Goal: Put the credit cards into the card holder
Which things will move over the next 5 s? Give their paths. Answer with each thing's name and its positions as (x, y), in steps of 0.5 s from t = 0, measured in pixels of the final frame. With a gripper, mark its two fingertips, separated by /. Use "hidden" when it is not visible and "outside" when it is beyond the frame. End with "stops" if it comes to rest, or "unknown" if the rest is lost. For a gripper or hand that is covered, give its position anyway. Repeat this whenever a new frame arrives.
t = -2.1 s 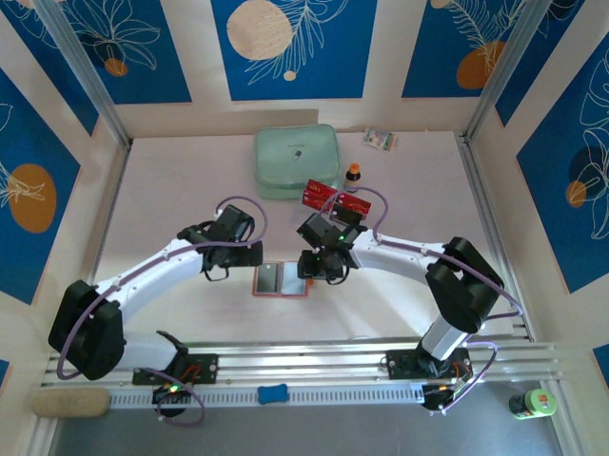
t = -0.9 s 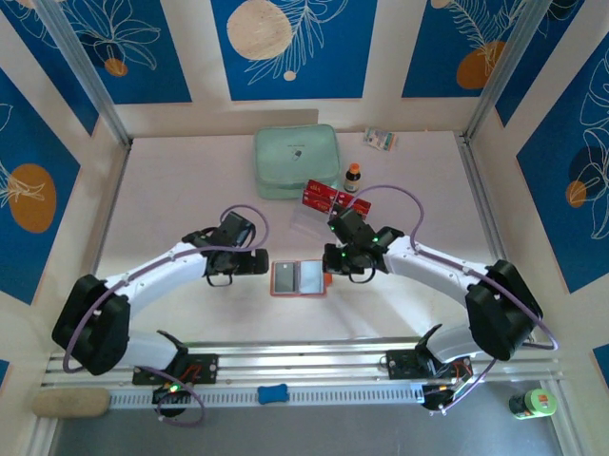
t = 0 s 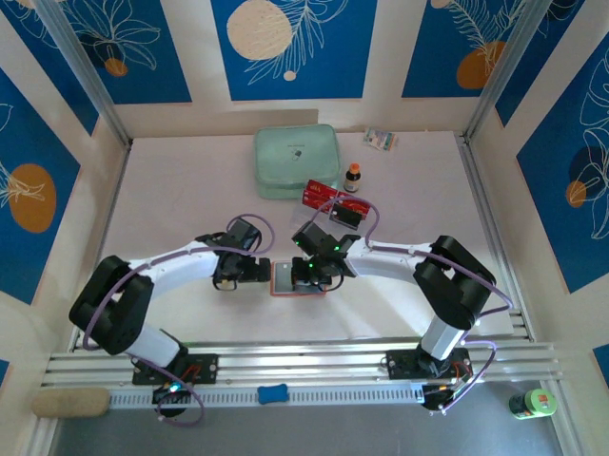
robot's left gripper: (230, 276)/(262, 275) (230, 277)/(262, 276) (230, 277)/(262, 276) (236, 266)/(269, 264) (249, 257)/(280, 252) (264, 259)/(291, 253) (268, 265)/(295, 259) (272, 266)/(300, 261) (277, 263)/(304, 259) (284, 257)/(308, 250) (285, 257)/(309, 250)
robot's right gripper: (297, 280)/(297, 280) (297, 284)/(298, 284) (295, 283)/(296, 283) (311, 272)/(312, 272) (316, 282)/(316, 282) (316, 284)/(317, 284) (315, 284)/(316, 284) (316, 284)/(316, 284) (316, 284)/(316, 284) (324, 280)/(325, 280) (330, 276)/(342, 278)

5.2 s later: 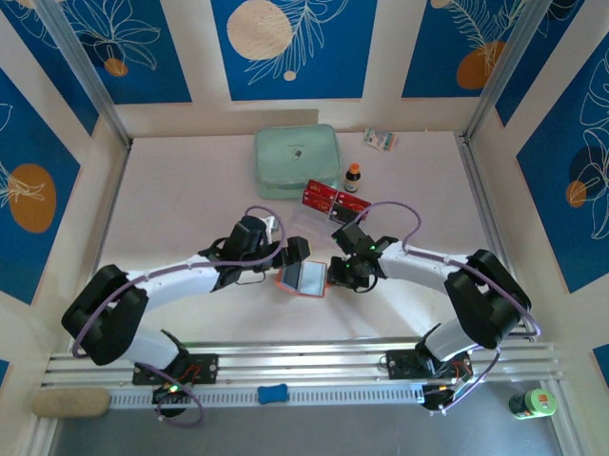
robot's left gripper: (285, 257)/(309, 250) (287, 258)/(310, 250) (299, 262)/(323, 255) (313, 262)/(336, 256) (313, 272)/(338, 267) (306, 248)/(329, 241) (256, 241)/(284, 233) (245, 253)/(277, 253) (265, 262)/(296, 268) (272, 269)/(302, 277) (270, 269)/(300, 279)
robot's right gripper: (333, 280)/(340, 281) (327, 276)/(327, 276) (331, 261)/(339, 264) (356, 254)/(364, 259) (355, 260)/(362, 264) (334, 264)/(339, 266) (298, 262)/(302, 263) (313, 279)/(314, 279) (315, 283)/(316, 283) (322, 275)/(322, 275) (326, 270)/(333, 272)

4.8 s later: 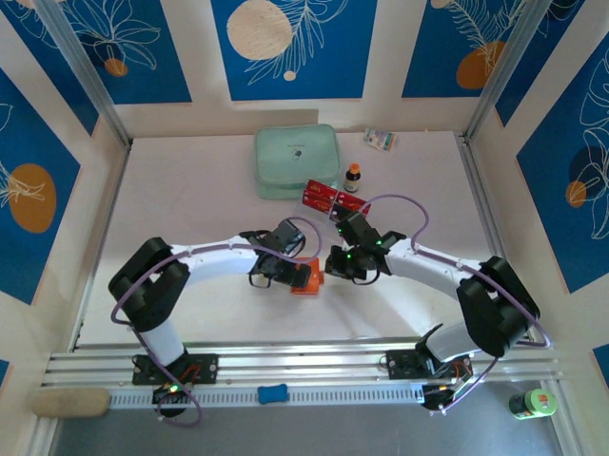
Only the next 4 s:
robot's left gripper: (270, 269)/(300, 279) (270, 269)/(300, 279) (270, 269)/(300, 279) (270, 269)/(300, 279) (269, 269)/(299, 279) (265, 263)/(296, 270) (261, 259)/(293, 263) (217, 216)/(252, 211) (158, 208)/(193, 199)
robot's right gripper: (330, 270)/(333, 271) (322, 270)/(330, 271) (327, 272)/(327, 272) (319, 271)/(319, 272) (316, 273)/(316, 273) (315, 274)/(315, 274) (310, 274)/(315, 275) (319, 205)/(342, 215) (401, 192)/(430, 208)

